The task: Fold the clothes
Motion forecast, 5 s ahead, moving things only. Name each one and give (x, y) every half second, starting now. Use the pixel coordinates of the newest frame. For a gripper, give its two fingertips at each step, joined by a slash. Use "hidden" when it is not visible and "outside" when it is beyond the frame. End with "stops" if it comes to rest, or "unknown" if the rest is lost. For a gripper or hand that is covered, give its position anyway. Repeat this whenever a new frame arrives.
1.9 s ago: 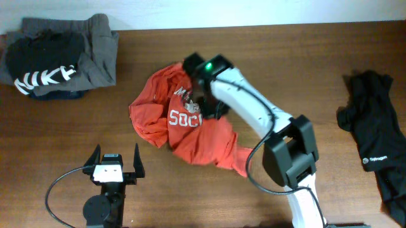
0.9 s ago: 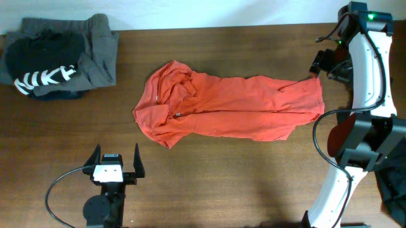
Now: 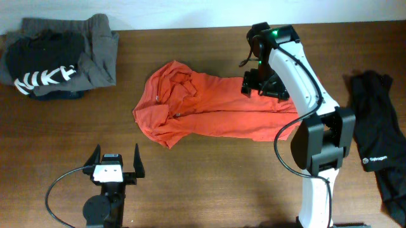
robot's left gripper: (99, 146)/(134, 145) (99, 146)/(134, 145) (99, 146)/(134, 145) (99, 146)/(134, 145) (99, 146)/(134, 145) (99, 146)/(134, 145) (99, 146)/(134, 145) (99, 146)/(134, 145) (94, 141)/(131, 139) (102, 129)/(141, 135) (128, 103)/(157, 110)
robot's right gripper: (252, 97)/(279, 101) (277, 102)/(311, 109) (276, 137)/(307, 149) (281, 131)/(304, 144) (274, 131)/(291, 141) (275, 132)/(292, 141) (284, 135)/(288, 137) (286, 136)/(286, 136) stops

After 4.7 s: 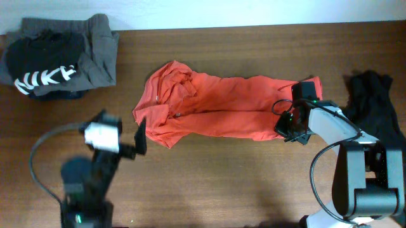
red t-shirt: (221, 106) (221, 106) (221, 106) (221, 106) (221, 106) (221, 106) (219, 103) (215, 98) (222, 100) (234, 109) (236, 117)
robot's left gripper: (105, 110)/(142, 117) (138, 109)/(164, 114) (126, 112)/(154, 103) (129, 140)/(153, 122) (135, 135)/(154, 120) (142, 134)/(151, 126) (142, 115)/(142, 115) (124, 97)/(124, 97) (135, 93)/(135, 93) (150, 107)/(150, 107) (156, 102)/(157, 102)
robot's right gripper: (284, 134)/(284, 134) (283, 135)/(284, 135) (283, 134)/(283, 134) (283, 134)/(283, 134) (283, 134)/(283, 134) (283, 134)/(283, 134) (286, 131)/(286, 132) (291, 119)/(291, 119) (312, 128)/(312, 128) (330, 140)/(330, 140) (323, 136)/(324, 136)

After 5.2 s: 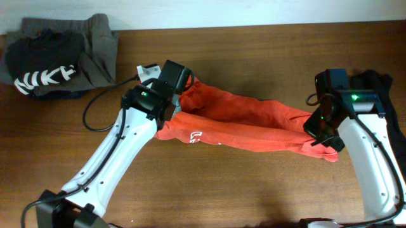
red t-shirt: (236, 119) (237, 123) (233, 132) (229, 142) (226, 149) (226, 149) (226, 149) (226, 149) (215, 139) (203, 127) (199, 125)
robot's left gripper: (153, 103)/(153, 103) (143, 126)/(143, 126) (125, 153)/(144, 146) (132, 112)/(168, 104) (146, 109)/(174, 107) (151, 120)/(176, 121) (154, 119)/(171, 119) (163, 119)/(163, 119) (166, 71)/(166, 71) (143, 38)/(143, 38) (140, 40)/(140, 40)
robot's right gripper: (323, 138)/(324, 138) (328, 155)/(328, 155) (323, 164)/(334, 172) (310, 131)/(341, 153) (303, 133)/(334, 151) (299, 137)/(329, 152) (299, 136)/(329, 152) (299, 136)/(329, 152) (297, 124)/(326, 140) (281, 108)/(306, 126) (222, 101)/(250, 100)

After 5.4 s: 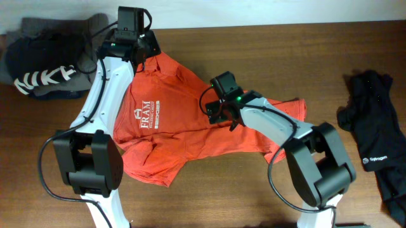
red t-shirt: (195, 123) (196, 122) (197, 121) (203, 105) (206, 100) (206, 104) (206, 104) (210, 104) (215, 104) stops
robot's left gripper: (145, 45)/(145, 45) (146, 44)/(146, 44) (146, 42)/(146, 42) (143, 28)/(143, 28) (143, 33)/(152, 29) (139, 53)/(165, 47) (142, 62)/(167, 56) (141, 62)/(168, 56) (149, 62)/(170, 57) (172, 82)/(193, 79) (162, 84)/(182, 80)
robot's right gripper: (213, 112)/(239, 105) (227, 112)/(244, 107) (243, 104)/(243, 104) (271, 60)/(271, 60) (257, 69)/(281, 70) (255, 92)/(283, 90) (260, 111)/(286, 105) (278, 105)/(304, 102) (279, 99)/(304, 99) (277, 100)/(304, 100) (292, 105)/(317, 107)

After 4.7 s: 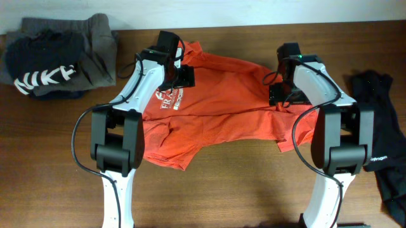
robot's left gripper: (173, 85)/(193, 82) (150, 84)/(170, 78) (148, 83)/(167, 78) (148, 85)/(168, 80) (148, 85)/(168, 79) (148, 85)/(168, 79) (148, 85)/(168, 79) (148, 85)/(168, 79) (148, 85)/(168, 79) (146, 85)/(171, 80) (163, 70)/(174, 68)
robot's right gripper: (278, 104)/(304, 103) (293, 106)/(318, 108) (290, 104)/(315, 107) (290, 110)/(308, 113) (290, 99)/(315, 107) (289, 105)/(312, 116) (295, 110)/(304, 114) (302, 96)/(302, 96) (321, 59)/(321, 59) (317, 65)/(340, 80) (306, 56)/(307, 57)

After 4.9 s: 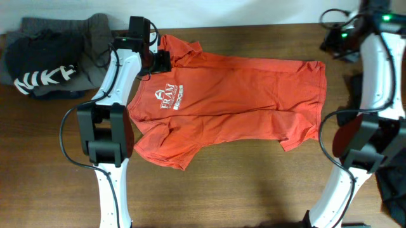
robot's left gripper: (155, 69)/(171, 67) (161, 84)/(180, 82) (127, 72)/(160, 70) (108, 103)/(144, 96) (126, 133)/(156, 127) (132, 144)/(160, 139) (136, 142)/(160, 139) (151, 142)/(151, 142) stops
robot's right gripper: (317, 50)/(323, 53) (295, 93)/(299, 94) (292, 89)/(328, 99) (292, 121)/(328, 130) (300, 131)/(335, 143) (299, 132)/(334, 146) (302, 137)/(338, 153) (293, 146)/(324, 165) (285, 144)/(311, 164) (299, 141)/(311, 154) (289, 142)/(300, 155)

